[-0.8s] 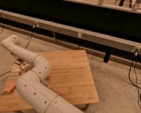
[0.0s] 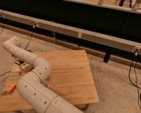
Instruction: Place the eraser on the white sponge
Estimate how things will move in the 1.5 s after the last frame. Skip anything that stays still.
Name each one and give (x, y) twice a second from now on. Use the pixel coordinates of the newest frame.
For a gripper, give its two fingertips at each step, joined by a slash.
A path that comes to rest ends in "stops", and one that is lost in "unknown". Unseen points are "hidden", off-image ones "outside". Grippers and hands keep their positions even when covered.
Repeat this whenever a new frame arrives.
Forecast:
black eraser: (22, 60) (22, 60) (21, 59) (19, 58)
robot's right gripper: (16, 62)/(24, 55) (16, 63)/(25, 54) (15, 61)/(24, 51) (16, 54)/(27, 46)

